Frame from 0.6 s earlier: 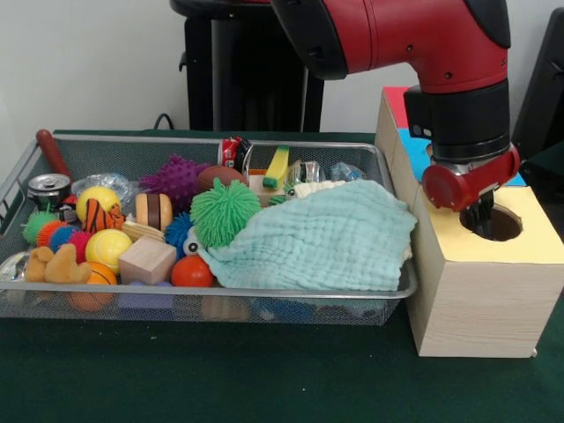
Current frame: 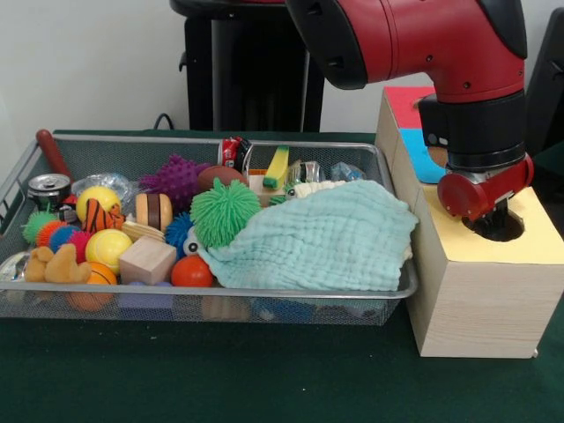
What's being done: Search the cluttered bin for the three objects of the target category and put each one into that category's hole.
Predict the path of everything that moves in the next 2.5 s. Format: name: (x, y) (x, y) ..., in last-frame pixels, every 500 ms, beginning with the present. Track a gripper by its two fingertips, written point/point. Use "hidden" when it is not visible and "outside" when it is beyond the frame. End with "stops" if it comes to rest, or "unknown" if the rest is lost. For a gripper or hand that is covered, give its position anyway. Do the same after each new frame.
gripper: (496, 258)/(496, 258) (495, 255)/(495, 255) (496, 229)/(496, 229) (485, 217)/(485, 217) (473, 193)/(473, 193) (456, 169)/(456, 169)

